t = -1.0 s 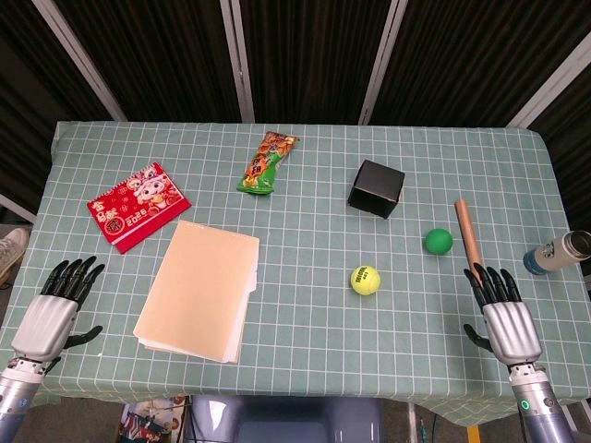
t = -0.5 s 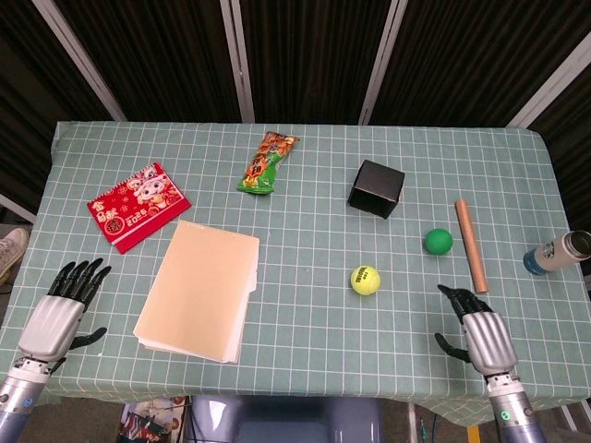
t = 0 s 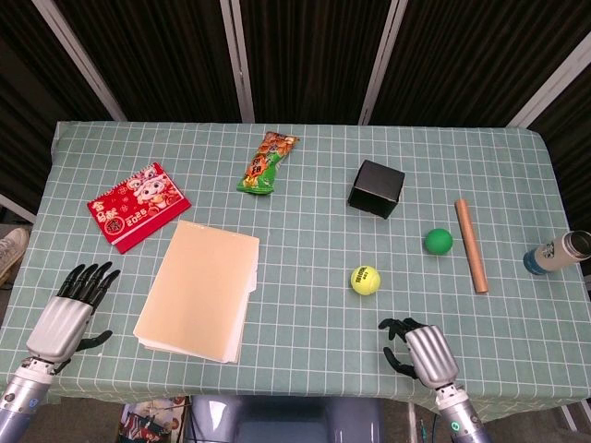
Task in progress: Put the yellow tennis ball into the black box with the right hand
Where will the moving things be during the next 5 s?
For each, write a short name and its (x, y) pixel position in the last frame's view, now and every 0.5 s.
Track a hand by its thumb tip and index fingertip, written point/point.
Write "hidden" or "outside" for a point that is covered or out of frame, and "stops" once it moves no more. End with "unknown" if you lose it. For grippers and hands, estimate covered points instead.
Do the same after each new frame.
yellow tennis ball: (366, 281) (366, 281) (366, 281) (366, 281) (365, 271) (369, 266) (374, 260) (376, 257) (375, 255) (374, 249) (371, 239)
right robot hand: (385, 349)/(380, 327) (362, 346)/(355, 325) (354, 331)/(346, 308) (359, 328)/(350, 303) (360, 320)/(354, 280) (359, 312)/(355, 267) (363, 307)/(357, 265) (373, 307)/(364, 266) (377, 303)/(369, 262) (375, 296)/(368, 254) (373, 290)/(367, 249)

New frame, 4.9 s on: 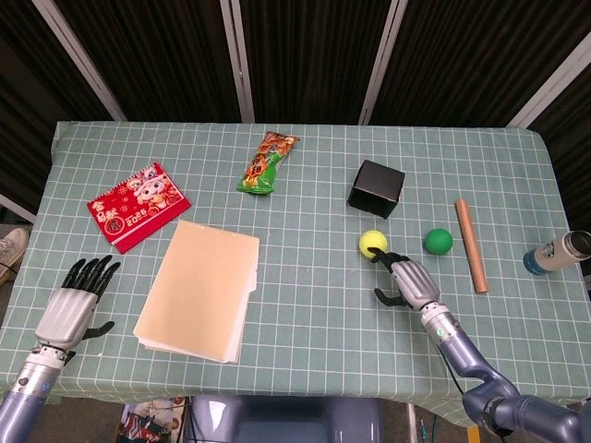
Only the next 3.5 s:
yellow tennis ball: (373, 244) (365, 220) (361, 210) (360, 209) (361, 207) (366, 196) (368, 190) (368, 191)
right robot hand: (375, 290)/(368, 249) (368, 291)/(361, 250) (354, 282)/(346, 241) (350, 267)/(342, 226) (351, 254)/(344, 216) (352, 248)/(346, 209) (356, 249)/(349, 208) (358, 266)/(348, 223)

